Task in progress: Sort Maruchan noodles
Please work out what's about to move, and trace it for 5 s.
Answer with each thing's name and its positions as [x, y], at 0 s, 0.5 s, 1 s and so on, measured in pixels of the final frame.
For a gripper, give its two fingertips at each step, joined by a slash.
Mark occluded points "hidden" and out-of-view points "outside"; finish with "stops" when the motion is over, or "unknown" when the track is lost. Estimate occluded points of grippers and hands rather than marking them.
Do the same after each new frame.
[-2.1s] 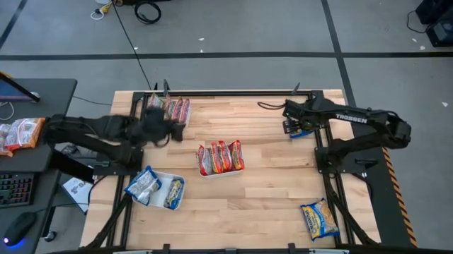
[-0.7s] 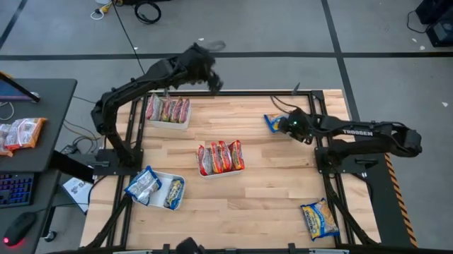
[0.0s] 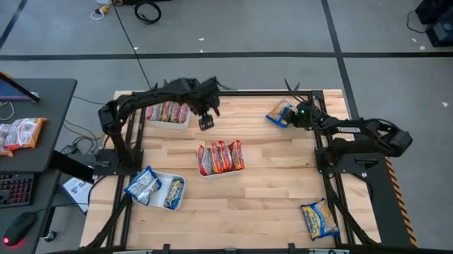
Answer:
blue and yellow noodle packet: [282, 114] [262, 102] [226, 116] [199, 122] [198, 123] [198, 123] [173, 154] [159, 179] [162, 183] [165, 191] [165, 197]
robot's left gripper: [207, 111]/[210, 122] [193, 120]/[197, 132] [179, 121]/[183, 134] [200, 127]/[203, 139] [193, 116]/[197, 125] [197, 120]/[197, 121] [167, 140]/[167, 141] [145, 176]/[146, 177] [158, 174]/[159, 175] [160, 195]/[162, 197] [165, 181]/[173, 188]
robot's right gripper: [285, 117]/[289, 118] [267, 102]/[267, 102] [234, 116]/[234, 116] [204, 121]/[204, 121] [202, 121]/[202, 121] [200, 119]/[202, 121] [225, 106]/[232, 106] [235, 121]/[242, 119] [235, 131]/[242, 127] [235, 133]/[241, 129] [232, 137]/[237, 132]

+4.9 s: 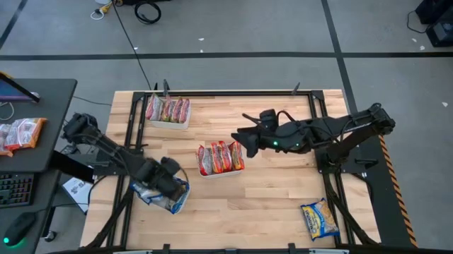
blue and yellow noodle packet: [165, 197] [166, 197] [166, 197] [167, 198] [176, 187] [184, 179] [183, 179] [183, 179] [184, 179] [184, 175] [182, 173]
blue and white noodle packet: [148, 187] [148, 187] [148, 186] [148, 186] [159, 180] [167, 176] [166, 176] [166, 175] [166, 175] [166, 171] [165, 168]
white bin with blue noodle packet: [163, 191] [163, 191] [163, 190] [163, 190] [173, 183] [180, 177] [178, 176] [178, 176] [179, 176] [178, 173] [177, 171]
robot's left gripper: [166, 182]/[174, 189] [162, 181]/[172, 191] [170, 182]/[181, 191] [175, 187]/[175, 187] [184, 182]/[184, 182] [191, 170]/[191, 170] [188, 172]/[193, 176] [165, 168]/[170, 175] [168, 169]/[170, 178] [181, 168]/[181, 178] [173, 158]/[172, 168]
robot's right gripper: [232, 134]/[237, 130] [231, 141]/[237, 133] [239, 149]/[244, 140] [247, 148]/[252, 138] [252, 163]/[253, 153] [247, 138]/[254, 130] [212, 181]/[216, 171] [202, 192]/[206, 182] [202, 197]/[204, 187] [199, 185]/[202, 175] [195, 183]/[199, 173]

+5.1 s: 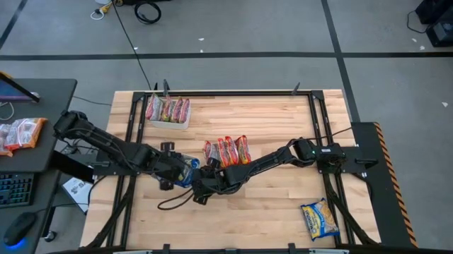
blue and yellow noodle packet: [182, 173] [181, 174] [181, 169] [176, 167] [176, 161] [180, 161] [183, 162] [183, 162] [183, 162] [183, 162] [185, 157]
blue and white noodle packet: [165, 168] [163, 168] [161, 166] [162, 165] [163, 164] [164, 163] [166, 163] [166, 162] [166, 162] [166, 162] [171, 151]
white bin with blue noodle packet: [176, 171] [176, 170] [174, 167] [175, 167] [174, 164] [174, 163] [176, 164] [176, 164] [176, 164] [176, 164] [180, 158]
robot's left gripper: [178, 161]/[177, 171] [178, 159]/[186, 166] [185, 159]/[185, 160] [177, 157]/[177, 157] [177, 150]/[177, 150] [184, 154]/[184, 154] [186, 156]/[186, 156] [181, 151]/[184, 157] [148, 156]/[157, 159] [158, 158]/[165, 160] [172, 147]/[172, 147]
robot's right gripper: [195, 182]/[199, 173] [199, 187]/[202, 178] [204, 192]/[205, 182] [222, 190]/[222, 178] [225, 184]/[229, 173] [223, 182]/[228, 172] [221, 179]/[227, 169] [236, 174]/[243, 165] [237, 175]/[245, 166] [241, 181]/[247, 171] [258, 175]/[263, 164]

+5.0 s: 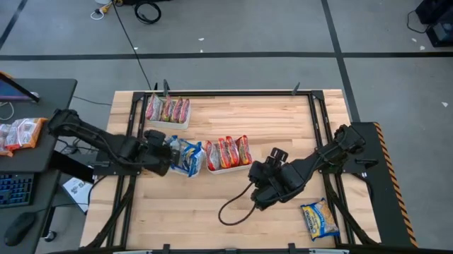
blue and yellow noodle packet: [320, 219] [320, 219] [320, 219] [320, 219] [320, 219] [317, 217] [297, 202] [260, 176] [253, 188] [251, 181] [251, 182]
robot's left gripper: [172, 147]/[172, 147] [171, 144]/[171, 145] [157, 152]/[161, 155] [162, 147]/[169, 152] [152, 138]/[163, 143] [155, 158]/[165, 164] [170, 153]/[177, 164] [214, 156]/[209, 169] [241, 175]/[235, 178] [247, 182]/[242, 184] [247, 187]/[243, 187]
robot's right gripper: [258, 175]/[263, 164] [272, 186]/[277, 176] [274, 197]/[280, 186] [309, 212]/[308, 200] [317, 219]/[313, 206] [313, 218]/[312, 209] [290, 199]/[290, 198] [261, 168]/[261, 167] [251, 178]/[251, 178] [245, 175]/[245, 175] [245, 178]/[246, 178]

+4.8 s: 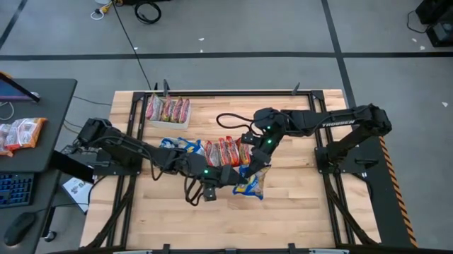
blue and yellow noodle packet: [186, 155] [186, 155] [186, 155] [186, 155] [186, 155] [186, 155] [189, 153] [190, 149] [192, 145] [195, 141] [195, 141]
blue and yellow noodle packet: [252, 181] [250, 182] [249, 174] [224, 149] [182, 153] [167, 155] [172, 154] [173, 147] [175, 141] [178, 137] [179, 136]
blue and white noodle packet: [169, 152] [169, 152] [169, 152] [169, 152] [173, 153] [177, 154] [181, 152] [182, 148] [184, 143] [187, 139] [187, 139]
white bin with blue noodle packet: [180, 157] [180, 157] [180, 157] [180, 157] [180, 157] [180, 157] [183, 155] [184, 150] [186, 145] [188, 140] [188, 141]
robot's left gripper: [248, 181]/[243, 183] [249, 184]/[246, 183] [249, 177]/[248, 178] [230, 152]/[230, 153] [170, 140]/[171, 141] [172, 141]/[173, 142] [178, 147]/[179, 147] [177, 126]/[182, 127] [177, 131]/[177, 131] [182, 121]/[182, 121] [182, 127]/[186, 128]
robot's right gripper: [246, 178]/[246, 178] [244, 177]/[244, 177] [234, 168]/[235, 167] [255, 125]/[253, 123] [276, 113]/[274, 108] [276, 140]/[275, 135] [282, 153]/[281, 147] [280, 153]/[279, 147] [275, 167]/[274, 161] [271, 170]/[270, 164] [267, 164]/[267, 160]

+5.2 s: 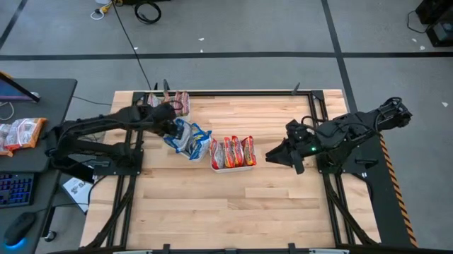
blue and yellow noodle packet: [195, 141] [195, 141] [196, 140] [196, 140] [196, 140] [199, 138] [197, 141] [187, 151] [178, 157] stops
blue and yellow noodle packet: [178, 135] [180, 137] [180, 136] [180, 134] [181, 136] [186, 132] [185, 135] [174, 148] [165, 155] [160, 153] [157, 151]
blue and white noodle packet: [187, 139] [188, 139] [188, 138] [188, 138] [189, 138] [192, 135] [191, 138] [180, 149] [171, 155] stops
white bin with blue noodle packet: [188, 141] [189, 141] [189, 140] [190, 140] [190, 140] [193, 137] [191, 141] [180, 152] [170, 158] stops
robot's left gripper: [172, 131]/[179, 133] [168, 143]/[177, 144] [172, 139]/[180, 141] [169, 128]/[180, 132] [172, 135]/[182, 139] [177, 123]/[178, 123] [181, 130]/[182, 131] [161, 147]/[161, 147] [151, 151]/[156, 155] [171, 146]/[182, 152] [173, 162]/[184, 168]
robot's right gripper: [266, 160]/[266, 156] [256, 174]/[258, 170] [253, 180]/[254, 176] [253, 180]/[255, 176] [253, 180]/[255, 176] [254, 182]/[256, 179] [255, 183]/[256, 180] [253, 184]/[254, 180] [254, 184]/[254, 180] [256, 186]/[256, 182] [259, 189]/[259, 184]

